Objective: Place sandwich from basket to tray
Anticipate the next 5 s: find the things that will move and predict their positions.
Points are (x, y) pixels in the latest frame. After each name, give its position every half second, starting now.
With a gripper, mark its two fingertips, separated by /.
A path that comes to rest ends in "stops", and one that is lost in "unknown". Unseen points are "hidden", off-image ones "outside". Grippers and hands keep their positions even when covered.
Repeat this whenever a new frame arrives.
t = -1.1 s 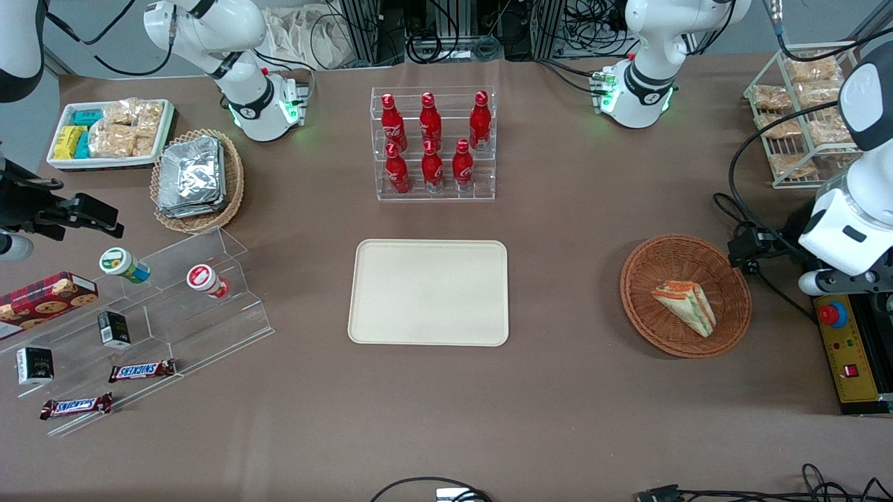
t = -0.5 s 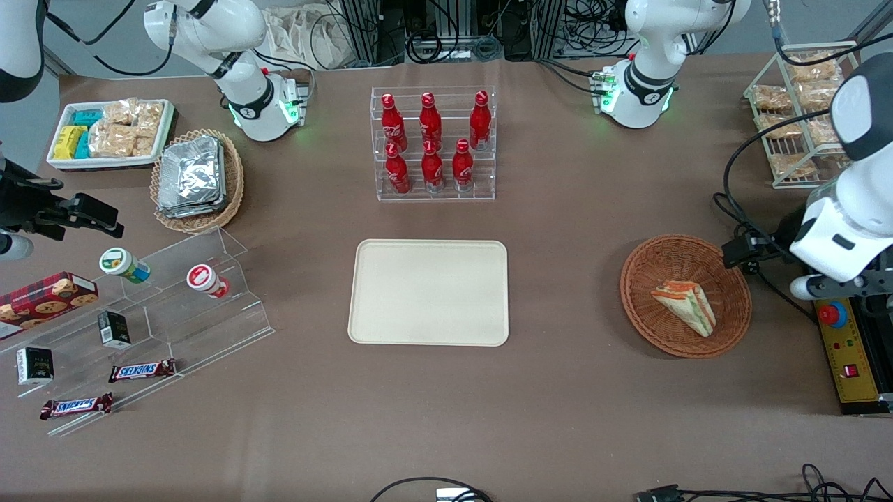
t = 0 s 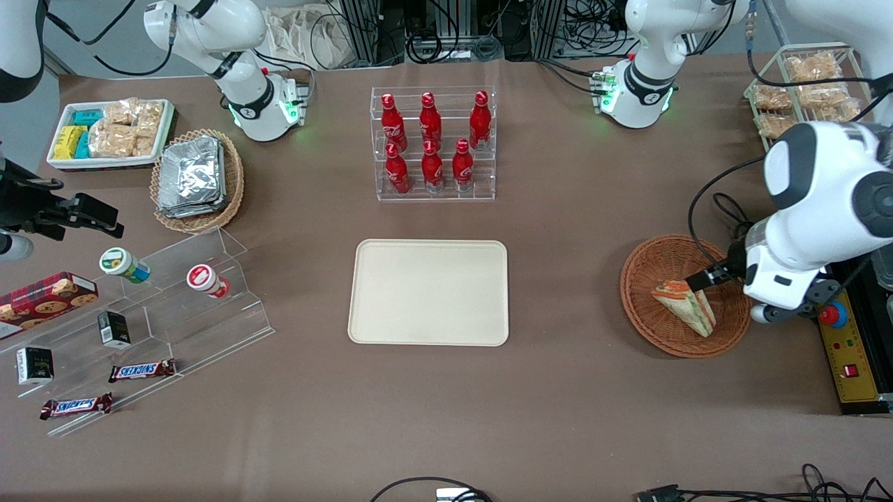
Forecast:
wrapped triangular sandwich: (687, 305) (687, 305) (687, 305) (687, 305) (687, 305) (687, 305) (687, 304) (687, 304) (676, 300) (666, 295) (637, 287)
gripper: (692, 285)/(732, 266) (674, 290)/(707, 267) (670, 300)/(699, 276) (676, 307)/(703, 283) (673, 309)/(700, 286) (672, 307)/(700, 285) (680, 304)/(708, 281) (679, 304)/(707, 282) (672, 305)/(690, 289) (666, 296)/(676, 287) (634, 277)/(642, 273)

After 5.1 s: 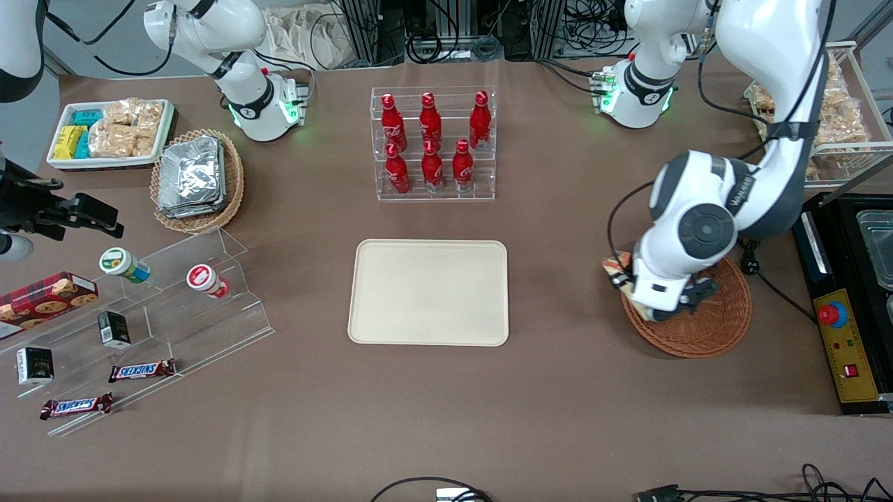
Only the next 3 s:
wrapped triangular sandwich: (631, 286) (557, 296) (499, 301) (482, 300) stops
gripper: (625, 277)/(633, 272) (543, 281)/(552, 278) (487, 289)/(495, 288) (474, 280)/(482, 282) (472, 283)/(490, 285) (478, 291)/(519, 294) (527, 273)/(572, 271)

